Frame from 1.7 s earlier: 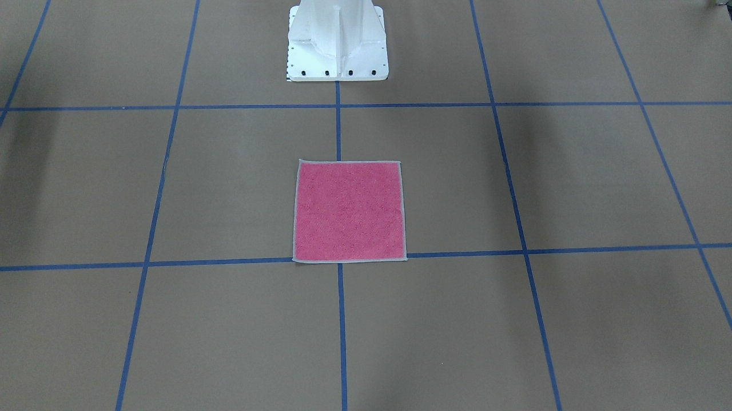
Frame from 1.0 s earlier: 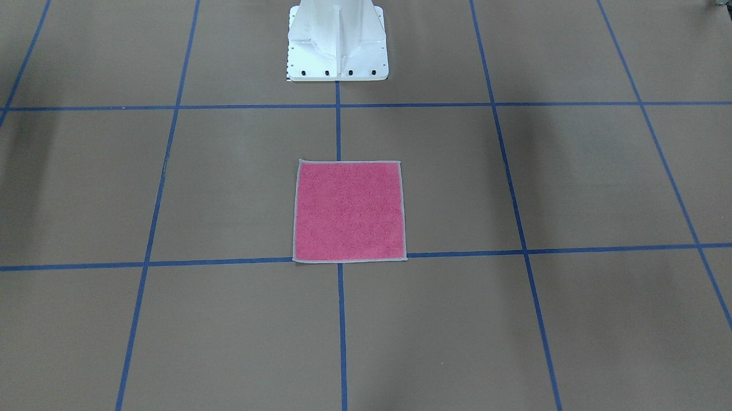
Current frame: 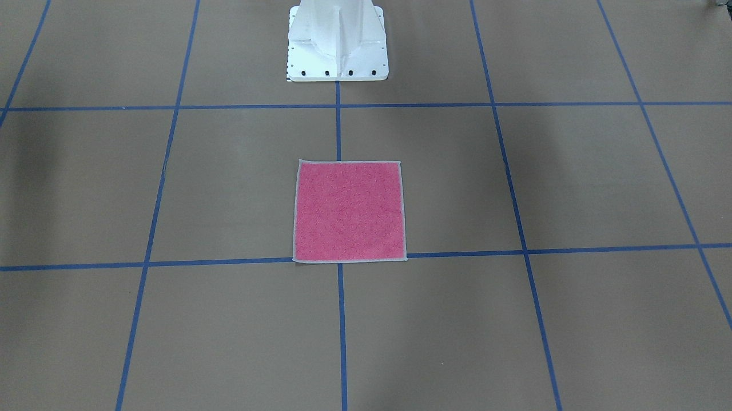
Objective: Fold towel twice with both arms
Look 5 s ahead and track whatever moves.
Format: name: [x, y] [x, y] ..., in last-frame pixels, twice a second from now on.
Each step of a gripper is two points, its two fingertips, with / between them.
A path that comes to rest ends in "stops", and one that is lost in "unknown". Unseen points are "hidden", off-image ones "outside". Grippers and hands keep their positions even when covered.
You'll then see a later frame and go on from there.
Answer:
robot's left gripper: outside [671, 178]/[621, 165] [560, 183]/[517, 177] [500, 192]/[463, 193] [480, 190]/[443, 191] stops
robot's right gripper: outside outside [76, 208]/[28, 213] [214, 191]/[175, 195] [294, 174]/[260, 173] [318, 170]/[286, 168] [319, 170]/[291, 167] [317, 172]/[293, 169] [317, 169]/[298, 167] [314, 168]/[306, 167] [311, 165]/[311, 165]

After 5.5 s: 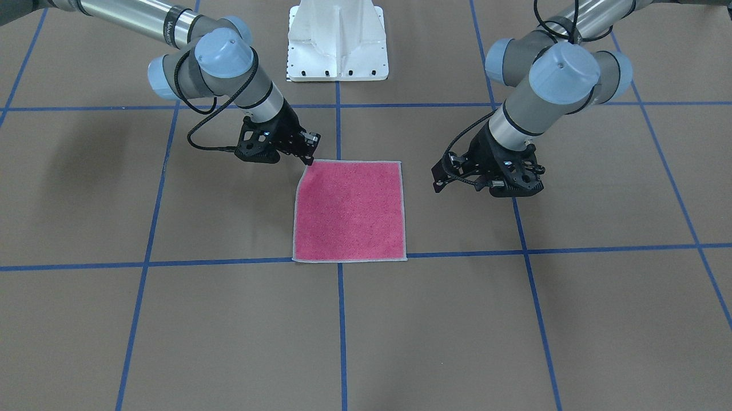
robot's left gripper: [473, 188]/[436, 189] [464, 188]/[428, 189] [437, 181]/[402, 182] [414, 169]/[380, 171] [401, 166]/[370, 168] [397, 166]/[370, 167] [393, 166]/[370, 167] [391, 163]/[368, 165] [390, 162]/[367, 164] [382, 162]/[364, 163] [378, 163]/[365, 164]
robot's right gripper: [312, 166]/[311, 166] [307, 172]/[307, 172] [305, 175]/[305, 175] [302, 178]/[302, 178] stops

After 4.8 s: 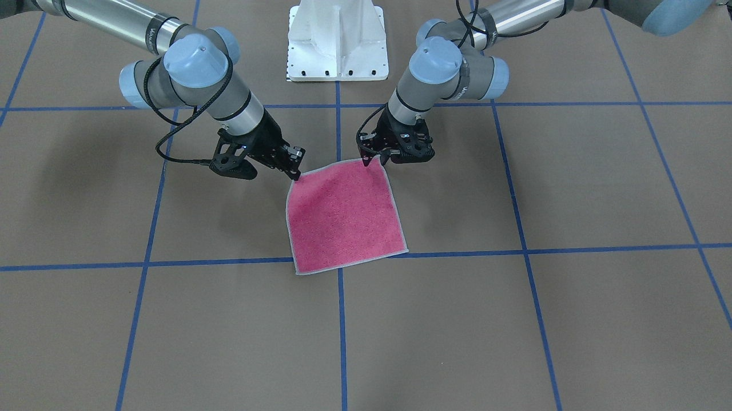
pink and grey towel: [344, 216] [344, 216] [344, 216] [344, 216] [344, 212] [343, 206] [342, 199] [342, 200] [343, 203] [343, 206] [344, 210]
robot's left gripper: [380, 163]/[364, 164] [374, 163]/[368, 164] [375, 163]/[369, 164] [372, 163]/[372, 164] [371, 162]/[370, 162] [373, 161]/[372, 161] [382, 151]/[381, 151] [381, 137]/[381, 137] [387, 154]/[387, 154] [382, 174]/[382, 175] [394, 190]/[393, 190]
robot's right gripper: [298, 180]/[298, 180] [298, 180]/[298, 180] [298, 180]/[297, 180] [298, 180]/[297, 180] [298, 177]/[297, 177] [299, 169]/[299, 169] [295, 159]/[295, 159] [300, 153]/[300, 153] [296, 165]/[296, 164] [298, 180]/[298, 180] [296, 191]/[296, 191]

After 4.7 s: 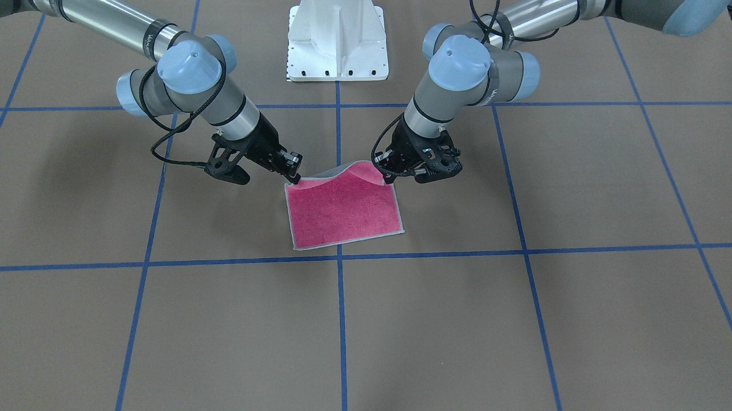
robot's left gripper: [387, 181]/[386, 181] [396, 192]/[395, 193] [397, 196]/[397, 196] [396, 197]/[396, 197] [397, 199]/[397, 199] [399, 200]/[399, 200] [401, 203]/[401, 203] [402, 204]/[402, 204] [403, 203]/[396, 205] [416, 198]/[385, 211] [428, 208]/[395, 223]
robot's right gripper: [298, 184]/[298, 184] [294, 196]/[294, 196] [289, 205]/[289, 205] [293, 212]/[293, 212] [293, 216]/[293, 216] [298, 221]/[298, 221] [299, 223]/[299, 223] [299, 224]/[298, 224] [302, 225]/[296, 223] [312, 225]/[282, 216] [305, 228]/[274, 215]

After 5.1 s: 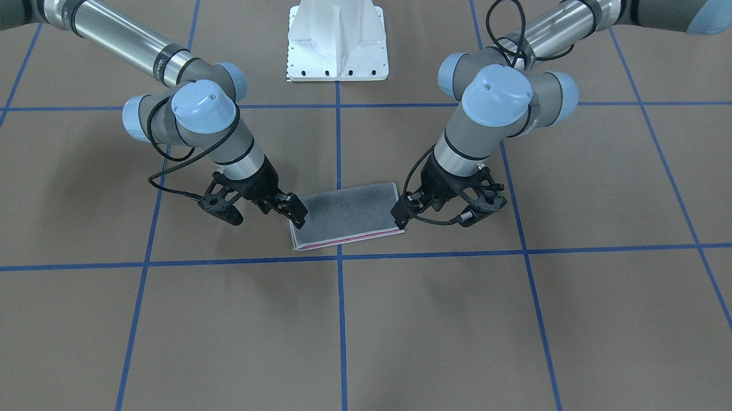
pink and grey towel: [347, 216] [347, 216] [347, 216] [347, 216] [347, 215] [347, 215] [343, 209] [339, 203] [340, 193] [352, 176] [364, 158]
robot's left gripper: [433, 209]/[400, 226] [444, 211]/[411, 228] [446, 212]/[413, 230] [446, 213]/[413, 230] [447, 212]/[413, 230] [447, 213]/[414, 230] [457, 216]/[424, 234] [462, 217]/[429, 235] [464, 218]/[430, 236] [469, 219]/[436, 237] [476, 220]/[443, 238]
robot's right gripper: [301, 228]/[271, 215] [301, 225]/[270, 210] [308, 218]/[277, 205] [308, 217]/[279, 205] [302, 217]/[286, 210] [294, 213]/[293, 213] [298, 199]/[298, 199] [294, 186]/[294, 186] [298, 169]/[297, 169] [337, 125]/[337, 125] [371, 108]/[370, 108]

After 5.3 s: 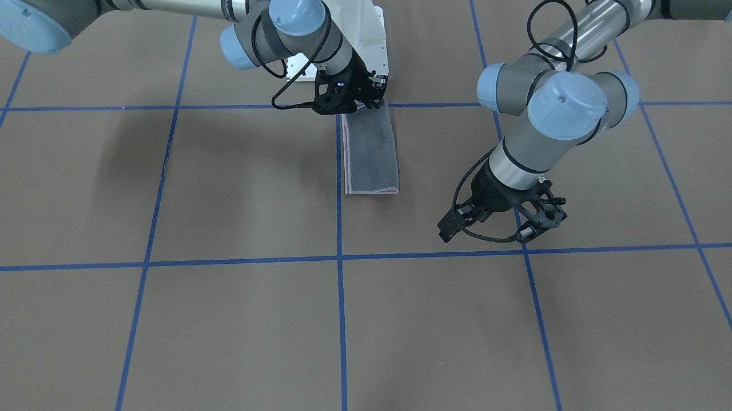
robot's left gripper: [477, 220]/[444, 238] [478, 220]/[446, 238] [477, 208]/[444, 224] [436, 152]/[406, 165] [405, 116]/[376, 126] [393, 98]/[365, 107] [393, 99]/[365, 108] [393, 102]/[366, 111] [389, 106]/[371, 112] [385, 107]/[373, 111] [383, 107]/[373, 110]
robot's right gripper: [379, 108]/[376, 108] [389, 112]/[358, 113] [339, 157]/[302, 158] [275, 192]/[235, 195] [262, 199]/[222, 202] stops

